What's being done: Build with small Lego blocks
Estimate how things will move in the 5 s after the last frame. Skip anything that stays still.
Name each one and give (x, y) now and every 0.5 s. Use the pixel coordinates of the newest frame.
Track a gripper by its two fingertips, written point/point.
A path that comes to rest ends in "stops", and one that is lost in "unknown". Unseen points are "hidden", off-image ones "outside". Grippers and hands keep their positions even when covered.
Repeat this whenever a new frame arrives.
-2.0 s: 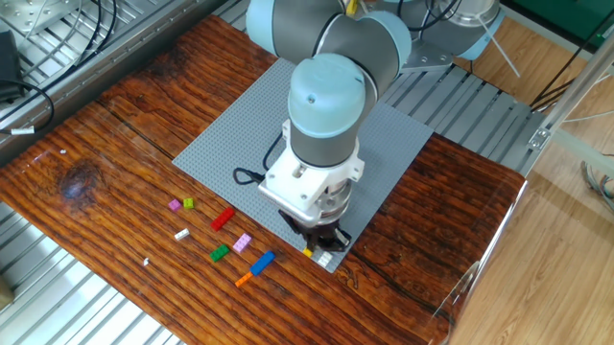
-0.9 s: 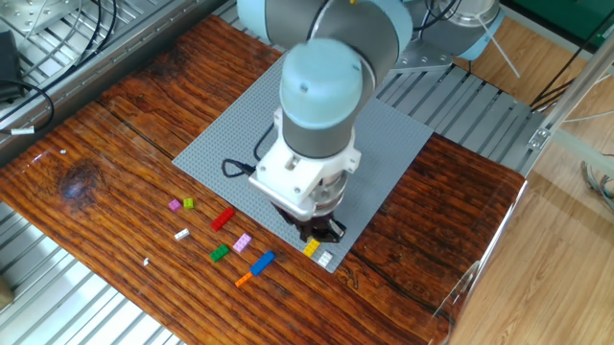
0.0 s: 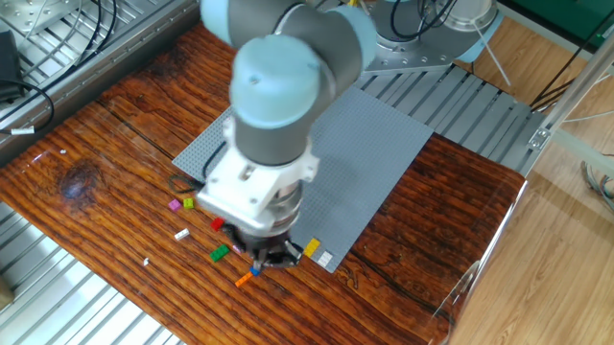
gripper: (270, 267)/(257, 261) (255, 269)/(243, 263) (257, 269)/(236, 256) (267, 265)/(249, 253) (273, 263)/(256, 251) (274, 263)/(257, 251) (272, 269)/(256, 257) (271, 270)/(257, 259) (272, 270)/(259, 259) (271, 270)/(259, 260) (267, 268)/(261, 263)

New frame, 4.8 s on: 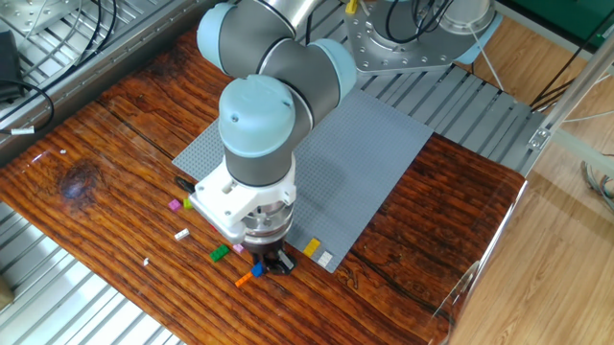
blue Lego brick: (263, 264) (265, 261) (277, 250) (292, 238) (297, 235) stops
gripper: (269, 270)/(260, 261) (268, 267)/(263, 262) (275, 257)/(272, 254) (296, 240)/(295, 239) (300, 236)/(299, 235) (298, 237)/(298, 236) (300, 235)/(300, 235) stops

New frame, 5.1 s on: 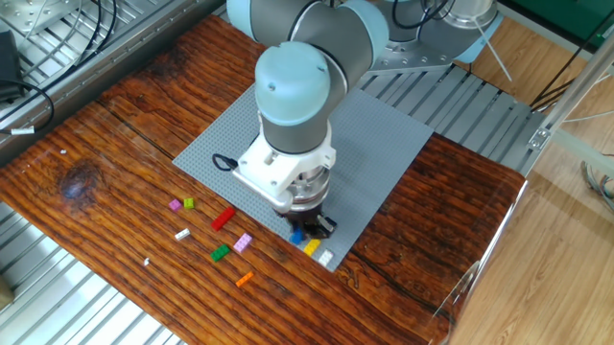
gripper: (308, 235)/(300, 229) (312, 233)/(300, 226) (306, 232)/(299, 227) (303, 233)/(298, 229) (303, 235)/(298, 231) (304, 235)/(299, 232) (304, 235)/(300, 231) (306, 235)/(299, 230) (317, 238)/(292, 223) (315, 233)/(290, 218) (311, 225)/(300, 219)

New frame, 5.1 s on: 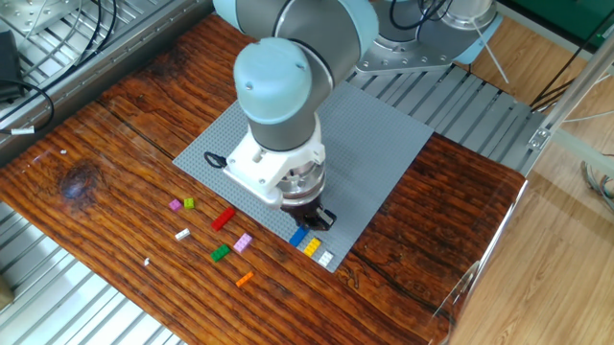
gripper: (306, 223)/(306, 223) (307, 231)/(306, 231) (306, 231)/(305, 231) (304, 232)/(303, 231) (301, 231)/(301, 230) (303, 230)/(303, 229) (302, 233)/(301, 232) (282, 258)/(266, 246) (253, 282)/(232, 266) (241, 285)/(225, 271) (247, 288)/(233, 274)

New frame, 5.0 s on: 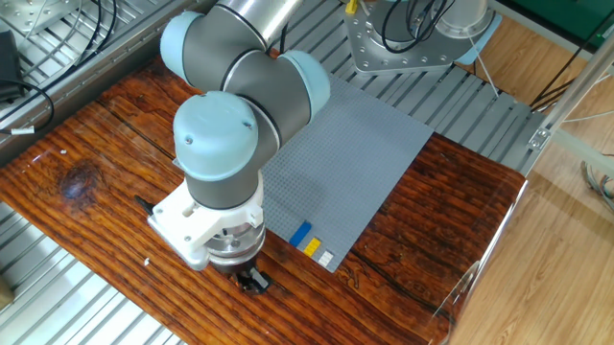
orange Lego brick: hidden (244, 279) (244, 279) (244, 279) (243, 279) (243, 274) (251, 259) (270, 233) (280, 227) stops
gripper: (247, 288)/(232, 275) (250, 286)/(238, 274) (253, 283)/(241, 271) (252, 282)/(241, 271) (248, 282)/(241, 274) (246, 281)/(242, 277) (255, 259)/(252, 257) (276, 234)/(273, 232) (282, 228)/(279, 226) (286, 230)/(283, 228) (288, 231)/(284, 229)

